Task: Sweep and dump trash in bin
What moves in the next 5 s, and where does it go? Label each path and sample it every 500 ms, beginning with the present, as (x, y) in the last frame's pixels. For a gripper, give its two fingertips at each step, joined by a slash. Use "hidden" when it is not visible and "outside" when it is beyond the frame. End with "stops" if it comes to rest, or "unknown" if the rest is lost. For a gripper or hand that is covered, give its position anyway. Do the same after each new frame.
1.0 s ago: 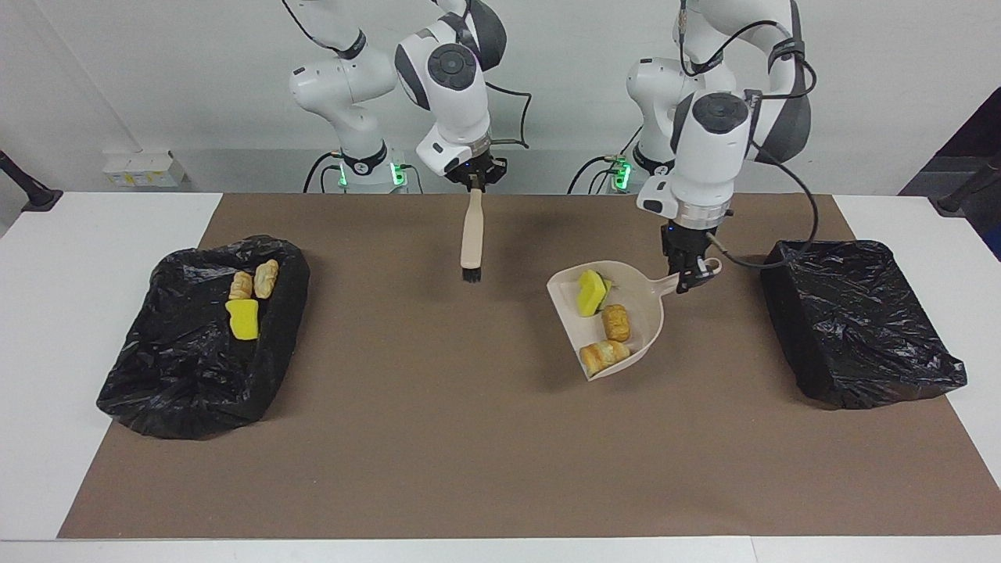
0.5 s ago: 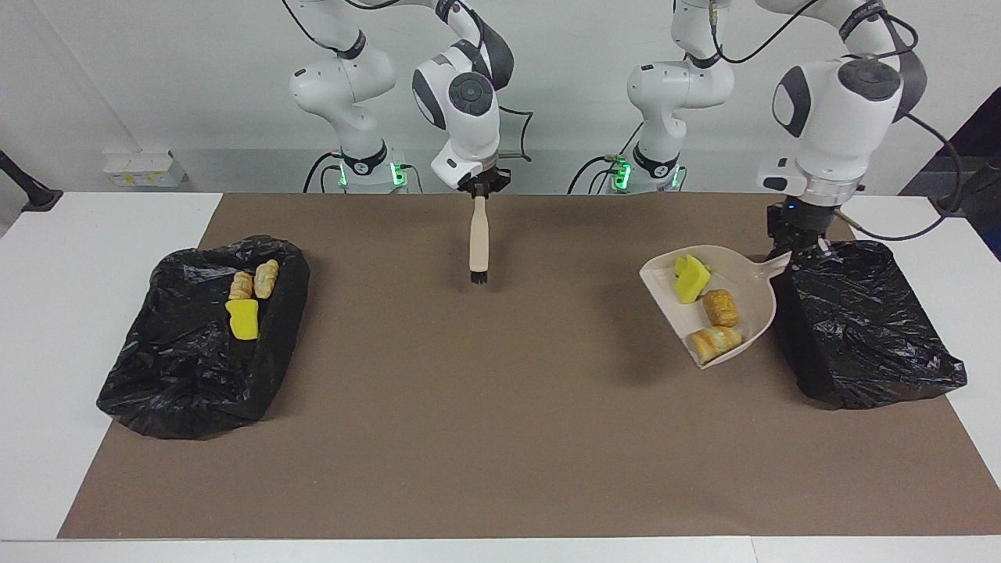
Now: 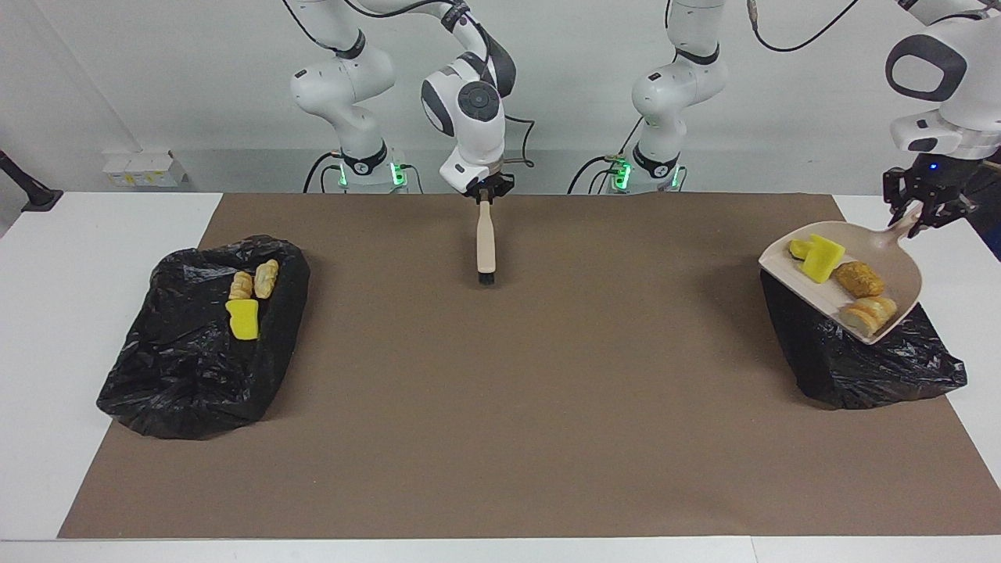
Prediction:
beige dustpan: (845, 275) (898, 267) (916, 266) (930, 262) (905, 274) (835, 292) (709, 318) (607, 346) (547, 371) (541, 380) (502, 374)
yellow sponge: (823, 258) (865, 256) (858, 255) (849, 272) hidden hidden (866, 278) stops
yellow and green sponge: (806, 250) (845, 249) (821, 263) (809, 271) stops
brown bread roll: (859, 278) (896, 277) (869, 289) (859, 303) hidden hidden (865, 310) stops
striped pastry: (870, 314) (910, 311) (897, 320) (894, 329) stops
robot's left gripper: (894, 226)/(911, 235) (960, 216)/(977, 225) (985, 214)/(999, 225) outside outside (878, 225)/(898, 233) (736, 241)/(755, 246) (608, 269)/(624, 272) (540, 305)/(556, 306) (524, 313)/(540, 313) (491, 314)/(506, 314)
robot's right gripper: (480, 202)/(490, 202) (478, 213)/(497, 213) (463, 227)/(503, 227) (414, 242)/(461, 246) (350, 212)/(400, 222) (283, 175)/(332, 187) (202, 163)/(258, 168) (206, 182)/(264, 186) (210, 178)/(267, 183) stops

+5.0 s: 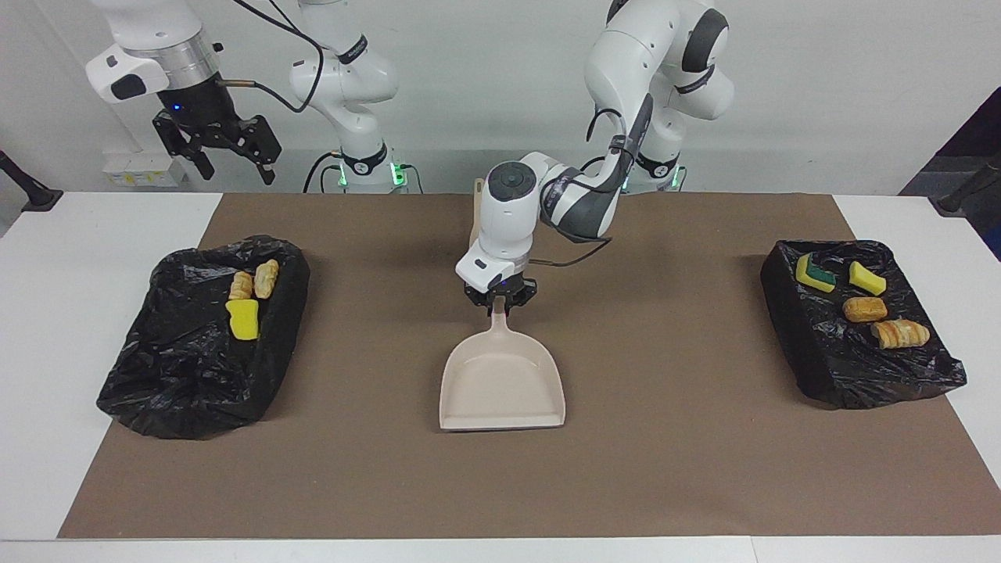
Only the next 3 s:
robot's left gripper: (490, 314)/(505, 314) (485, 314)/(508, 313) (516, 287)/(564, 287) (666, 211)/(722, 215) (751, 172)/(810, 177) (765, 171)/(826, 179) (763, 169)/(823, 177)

